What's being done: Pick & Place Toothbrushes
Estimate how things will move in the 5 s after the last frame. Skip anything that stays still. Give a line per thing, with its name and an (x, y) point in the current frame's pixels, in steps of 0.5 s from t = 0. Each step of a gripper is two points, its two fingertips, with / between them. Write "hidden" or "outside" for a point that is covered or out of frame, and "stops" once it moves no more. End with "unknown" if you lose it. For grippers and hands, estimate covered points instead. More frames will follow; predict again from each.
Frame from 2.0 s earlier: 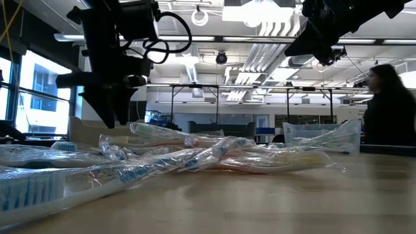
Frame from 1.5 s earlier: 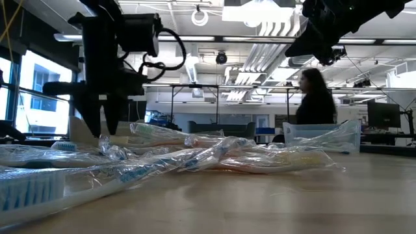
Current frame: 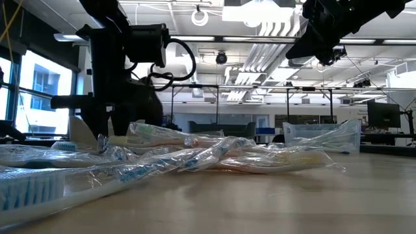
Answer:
wrapped blue-grey toothbrush: (143, 152) (143, 151) (141, 146) (148, 124) (161, 94) (156, 84) (146, 79) (133, 82) (119, 83) (114, 107) (111, 114)
wrapped orange toothbrush: (176, 138) (176, 138) (177, 137) (184, 128) (190, 117) (187, 128) (185, 135) stops
robot's left gripper: (119, 144)/(105, 147) (113, 146)/(108, 147) (98, 146)/(98, 146) (123, 111)/(123, 111) (130, 72)/(130, 72) (128, 63)/(128, 63) (120, 67)/(120, 67) (116, 70)/(116, 70) (105, 73)/(105, 73) (96, 101)/(96, 101) (92, 115)/(92, 115)

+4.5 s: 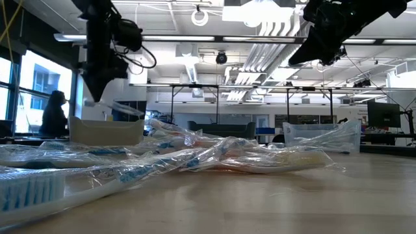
wrapped blue-grey toothbrush: (114, 107) (111, 114) (108, 121) (108, 125) stops
robot's left gripper: (96, 101)/(96, 101) (92, 115)/(92, 115) (91, 116)/(92, 117) (90, 116)/(95, 119) (94, 114)/(99, 116) (115, 93)/(119, 95) (133, 81)/(135, 82) (113, 76)/(113, 75) (121, 69)/(123, 67) (165, 51)/(171, 48) (160, 51)/(166, 47)
robot's right gripper: (289, 63)/(289, 63) (289, 63)/(289, 63) (289, 63)/(289, 63) (289, 63)/(289, 63) (289, 63)/(289, 63) (289, 63)/(289, 64) (287, 61)/(287, 61) (283, 55)/(283, 55) (283, 55)/(283, 55) (284, 61)/(284, 61) (274, 79)/(274, 79)

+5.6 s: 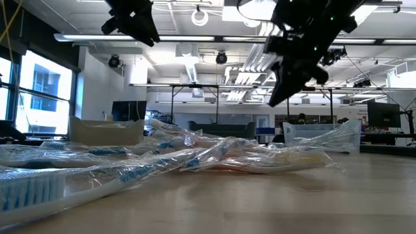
wrapped green toothbrush: (290, 151) (290, 151) (290, 151) (291, 151) (294, 151) (304, 152) (304, 152) (304, 152) (305, 145) (306, 126) (307, 108)
robot's right gripper: (271, 107)/(271, 107) (293, 140)/(287, 136) (295, 153)/(288, 149) (297, 155)/(289, 151) (301, 155)/(293, 152) (299, 155)/(298, 154) (297, 154)/(296, 154) (297, 154)/(296, 154) (297, 154)/(296, 154) (296, 148)/(295, 148) (293, 116)/(293, 116)

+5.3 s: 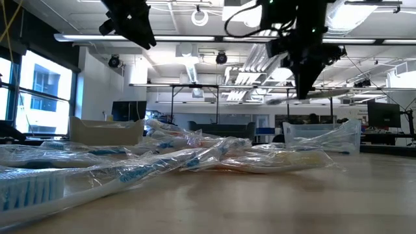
wrapped green toothbrush: (308, 97) (307, 90) (306, 83) (310, 95) (318, 108) (320, 111) (318, 121) (317, 128) stops
robot's right gripper: (303, 97)/(303, 97) (307, 72)/(307, 72) (297, 75)/(298, 75) (299, 95)/(299, 95) (314, 111)/(314, 111) (316, 112)/(316, 112) (314, 113)/(317, 111) (310, 112)/(315, 110) (296, 92)/(300, 94) (258, 61)/(260, 65) (245, 45)/(246, 49)

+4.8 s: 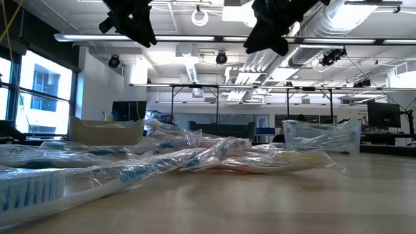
robot's left gripper: (150, 47)/(156, 44) (150, 47)/(156, 44) (152, 46)/(157, 43) (127, 48)/(131, 45) (112, 59)/(116, 57) (117, 65)/(121, 65) (137, 64)/(141, 62) (150, 75)/(152, 75) (156, 102)/(153, 104) (160, 104)/(153, 108) (159, 117)/(148, 122)
robot's right gripper: (245, 47)/(247, 52) (245, 42)/(245, 47) (245, 40)/(245, 45) (245, 37)/(245, 42) (244, 37)/(245, 42) (244, 36)/(245, 42) (246, 35)/(246, 40) (265, 14)/(264, 19) (284, 32)/(284, 37) (285, 45)/(285, 48) (285, 45)/(285, 48)

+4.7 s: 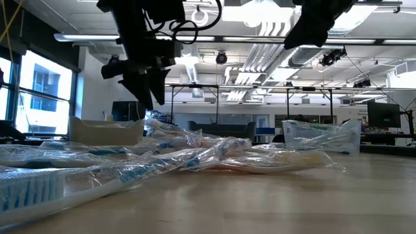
wrapped orange toothbrush: (185, 135) (186, 135) (186, 136) (187, 136) (186, 132) (207, 96) (220, 66) (221, 57) (224, 63) (227, 80) (227, 106)
robot's left gripper: (161, 104)/(151, 109) (158, 123)/(148, 130) (156, 125)/(150, 129) (154, 126)/(151, 128) (150, 127)/(147, 129) (172, 94)/(171, 95) (191, 71)/(192, 72) (205, 67)/(207, 66) (207, 66)/(210, 65) (212, 92)/(214, 92) (210, 116)/(212, 117)
robot's right gripper: (285, 45)/(285, 48) (285, 45)/(285, 49) (285, 45)/(285, 49) (285, 45)/(285, 49) (285, 45)/(285, 48) (289, 48)/(289, 52) (294, 53)/(294, 56) stops

